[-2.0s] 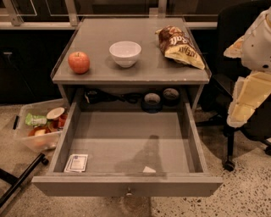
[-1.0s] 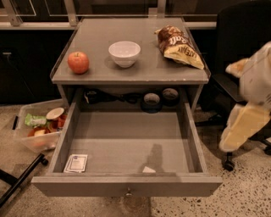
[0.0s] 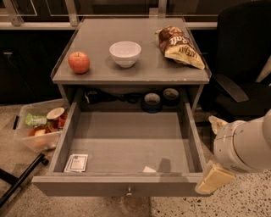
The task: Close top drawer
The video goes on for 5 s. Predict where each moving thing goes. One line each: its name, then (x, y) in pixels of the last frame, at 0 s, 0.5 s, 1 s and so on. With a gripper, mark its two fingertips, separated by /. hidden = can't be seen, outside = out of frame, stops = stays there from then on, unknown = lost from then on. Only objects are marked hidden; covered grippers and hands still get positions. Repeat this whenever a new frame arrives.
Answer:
gray drawer with metal knob: (129, 138) (129, 138) (129, 138) (129, 138) (129, 138) (129, 133) (130, 121) (130, 115) (130, 112) stops
robot gripper: (210, 117)/(200, 191) (208, 122)/(196, 192) (199, 131)/(188, 194) (190, 134)/(180, 193) (184, 135)/(177, 190) (178, 136)/(174, 180) (173, 139)/(170, 156) (168, 137)/(166, 150) (170, 140)/(169, 151) (174, 146)/(173, 156) (175, 151)/(174, 159)

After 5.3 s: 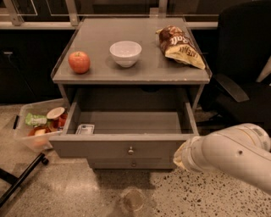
gray drawer with metal knob: (130, 112) (130, 112) (130, 112) (130, 110) (131, 108) (131, 106) (131, 104) (131, 103) (131, 100) (131, 95) (131, 93)
robot gripper: (176, 154)/(174, 161) (168, 156)/(167, 161) (161, 152)/(160, 157) (157, 148)/(156, 152) (154, 144)/(153, 148) (152, 140)/(151, 144) (151, 137)/(149, 141) (151, 135)/(146, 145) (155, 128)/(144, 149) (161, 119)/(143, 153) (166, 117)/(144, 155)

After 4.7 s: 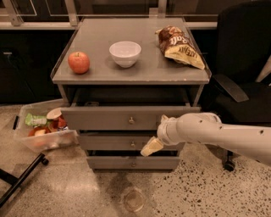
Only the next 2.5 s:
robot gripper: (163, 116)/(142, 154) (164, 115)/(143, 154) (160, 111)/(139, 151) (158, 111)/(137, 149) (157, 110)/(135, 147) (156, 109)/(134, 146)

